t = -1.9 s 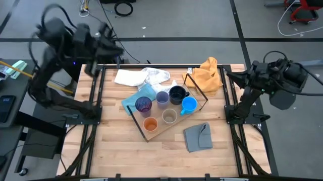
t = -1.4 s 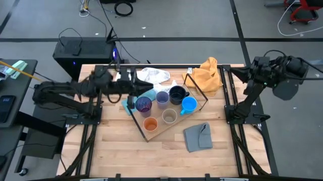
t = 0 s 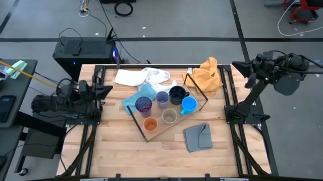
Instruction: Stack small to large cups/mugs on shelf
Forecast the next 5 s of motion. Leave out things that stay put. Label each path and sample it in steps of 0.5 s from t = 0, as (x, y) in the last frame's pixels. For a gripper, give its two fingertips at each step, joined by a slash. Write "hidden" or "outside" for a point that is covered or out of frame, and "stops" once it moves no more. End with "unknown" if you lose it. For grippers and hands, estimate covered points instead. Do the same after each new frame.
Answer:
robot's left gripper: (113, 86)/(113, 86) (120, 98)/(120, 99) (119, 100)/(119, 101) (124, 106)/(124, 107) (125, 105)/(125, 106) (125, 105)/(125, 106) (125, 102)/(125, 103) (125, 98)/(125, 99) stops
robot's right gripper: (232, 64)/(232, 64) (233, 62)/(233, 62) (233, 60)/(233, 60) (233, 60)/(233, 60) (233, 60)/(233, 60) (236, 58)/(236, 58) (225, 77)/(225, 77) (222, 90)/(222, 90) (230, 67)/(230, 67) (239, 63)/(239, 63) (232, 66)/(232, 66)

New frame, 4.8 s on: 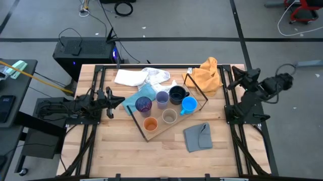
robot's right gripper: (233, 66)/(233, 66) (237, 62)/(237, 62) (234, 63)/(234, 63) (224, 70)/(224, 70) (222, 79)/(222, 79) (224, 99)/(224, 99) (208, 97)/(208, 97) (212, 90)/(212, 90) (218, 80)/(218, 80) (217, 87)/(217, 87) (209, 93)/(209, 93)

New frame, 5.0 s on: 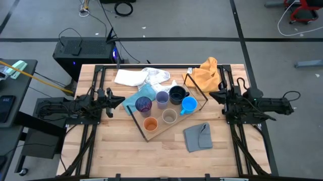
robot's right gripper: (209, 93)/(209, 93) (206, 95)/(206, 95) (202, 103)/(202, 103) stops

